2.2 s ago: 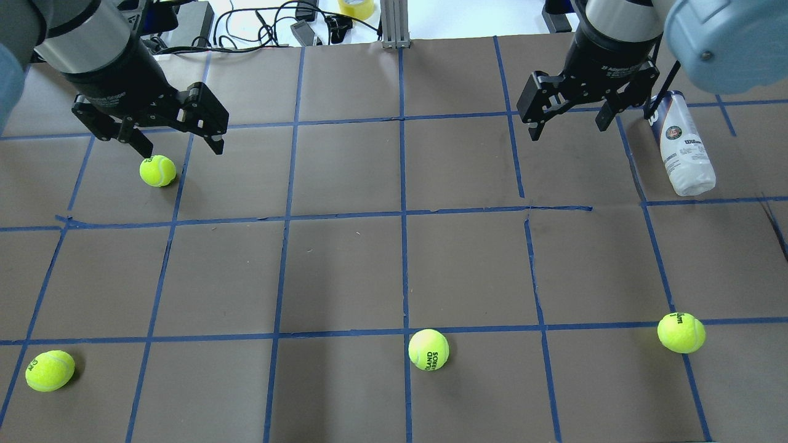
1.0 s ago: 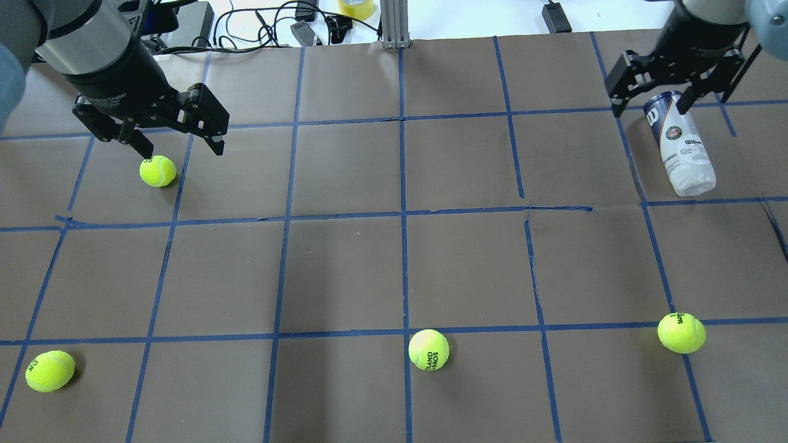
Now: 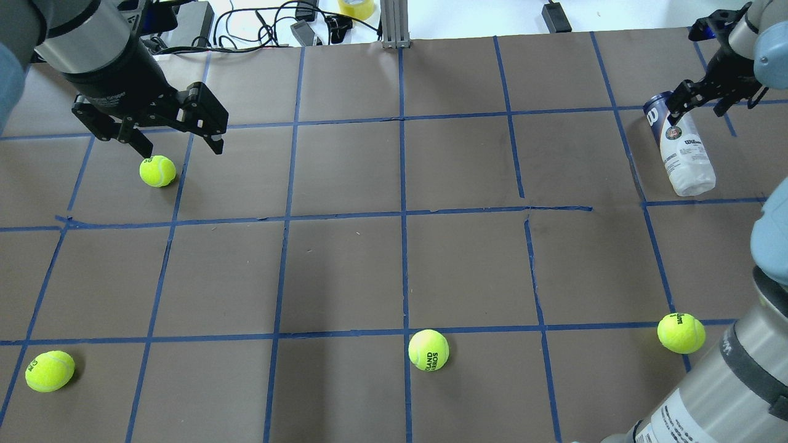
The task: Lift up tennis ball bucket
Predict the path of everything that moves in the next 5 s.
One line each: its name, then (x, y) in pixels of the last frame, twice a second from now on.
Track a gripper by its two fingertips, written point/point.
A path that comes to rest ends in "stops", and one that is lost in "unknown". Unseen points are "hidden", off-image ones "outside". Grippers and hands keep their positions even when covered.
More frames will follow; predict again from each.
white and blue tennis ball can: (681, 143) (681, 143) (681, 143) (681, 143) (681, 143) (670, 131) (617, 115) (524, 114) (430, 136) (385, 170) (364, 191)
robot's left gripper: (153, 153)/(218, 149) (153, 152)/(218, 149) (152, 152)/(217, 148) (143, 151)/(208, 146) (141, 151)/(207, 146) (141, 151)/(206, 145) (141, 150)/(207, 144) (127, 147)/(192, 140) (95, 146)/(160, 138) (84, 148)/(150, 139) (88, 151)/(153, 142)
robot's right gripper: (675, 120)/(719, 111) (669, 134)/(710, 127) (659, 141)/(698, 137) (654, 149)/(693, 145) (656, 150)/(691, 147) (658, 145)/(684, 140) (601, 125)/(622, 112) (513, 129)/(524, 107) (430, 157)/(431, 131) (380, 192)/(375, 165) (361, 212)/(357, 185)

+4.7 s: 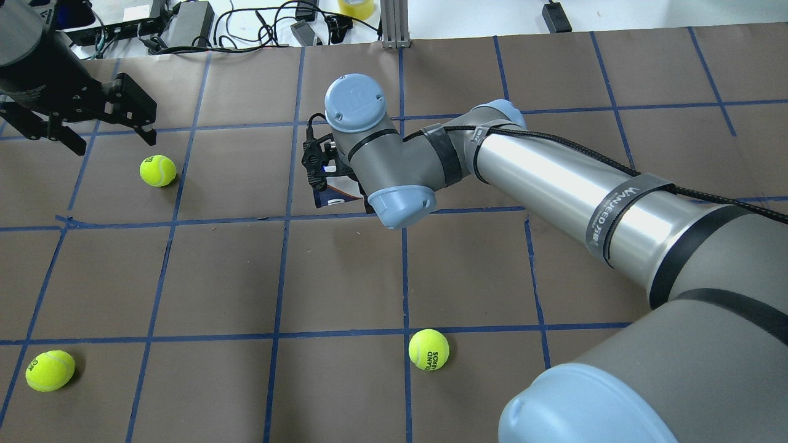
white and blue tennis ball can: (368, 182) (362, 196) (356, 208) (355, 208) (355, 209) (356, 219) (359, 237) (360, 243) stops
robot's left gripper: (86, 150)/(151, 140) (87, 152)/(152, 143) (88, 155)/(154, 147) (90, 155)/(155, 147) (117, 153)/(177, 143) (177, 156)/(225, 142) (227, 172)/(266, 155) (259, 196)/(293, 175) (274, 218)/(305, 195) (288, 241)/(317, 217) (293, 246)/(321, 222)
robot's right gripper: (371, 200)/(366, 173) (359, 216)/(355, 190) (361, 227)/(356, 188) (359, 217)/(354, 176) (384, 186)/(388, 142) (447, 148)/(465, 106) (496, 123)/(537, 91) (514, 129)/(572, 112) (531, 153)/(596, 141) stops

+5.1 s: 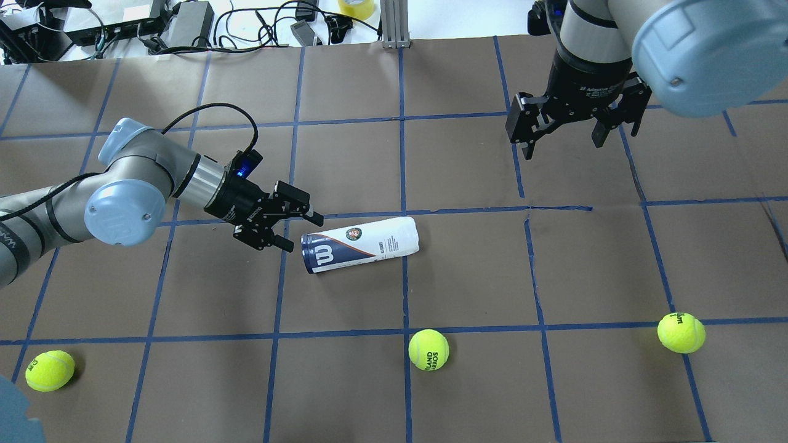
white and blue tennis ball can: (361, 245) (361, 246) (359, 243) (359, 243) (358, 240) (338, 210) (328, 160) (325, 149) (322, 139) (319, 132) (316, 133)
robot's left gripper: (294, 246)/(322, 223) (297, 249)/(324, 226) (304, 256)/(330, 231) (314, 256)/(338, 232) (326, 242)/(334, 234) (322, 187)/(322, 186) (323, 130)/(323, 130) (312, 97)/(312, 97) (325, 102)/(325, 102) (330, 111)/(330, 111) (324, 112)/(346, 111)

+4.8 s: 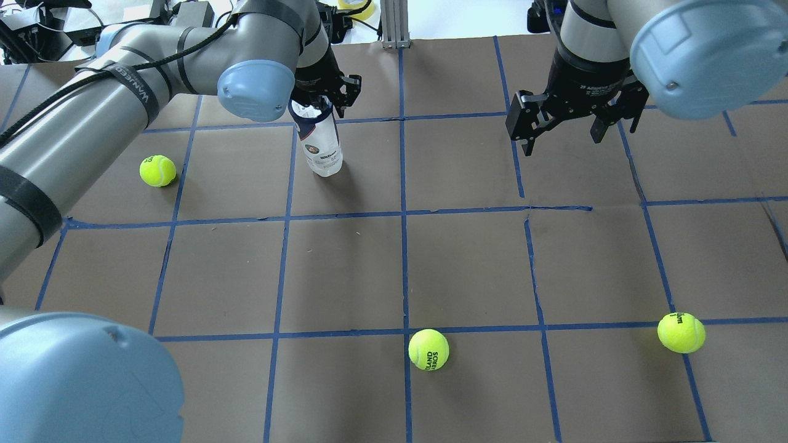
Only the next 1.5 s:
robot's left gripper: (331, 113)/(335, 113) (315, 105)/(359, 104) (285, 90)/(339, 88) (204, 85)/(262, 84)
robot's right gripper: (528, 150)/(592, 139) (527, 133)/(590, 127) (536, 124)/(599, 121) (536, 125)/(600, 121)

